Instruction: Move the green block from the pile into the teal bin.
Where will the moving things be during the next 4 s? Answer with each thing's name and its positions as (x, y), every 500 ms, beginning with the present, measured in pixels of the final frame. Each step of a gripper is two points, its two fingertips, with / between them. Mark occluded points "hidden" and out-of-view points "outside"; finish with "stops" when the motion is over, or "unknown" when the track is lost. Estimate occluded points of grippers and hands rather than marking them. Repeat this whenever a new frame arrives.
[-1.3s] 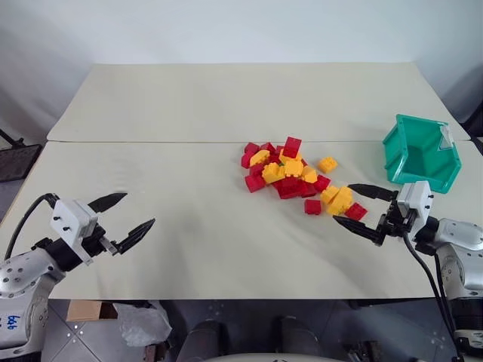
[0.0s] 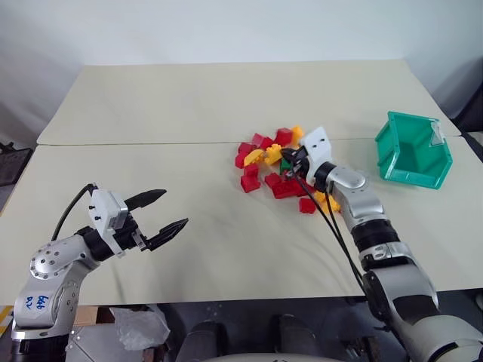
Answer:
green block: (289, 165) (289, 165) (289, 165) (289, 165) (289, 165) (289, 165) (288, 165) (349, 149) (425, 128)
small red block: (284, 137) (265, 127) stops
yellow block: (297, 136) (303, 128) stops
left gripper: (167, 191)/(189, 219) (177, 189)/(198, 218) (179, 188)/(200, 217) (178, 185)/(198, 214) (177, 182)/(198, 211) (179, 183)/(200, 213) (179, 183)/(201, 213) (196, 171)/(216, 203) (216, 157)/(236, 192)
right gripper: (281, 150)/(281, 153) (272, 161)/(271, 164) (281, 166)/(277, 176) (309, 162)/(299, 183) (316, 153)/(303, 183) (293, 148)/(283, 175) (289, 154)/(283, 171) (348, 143)/(343, 153) (423, 126)/(418, 132)

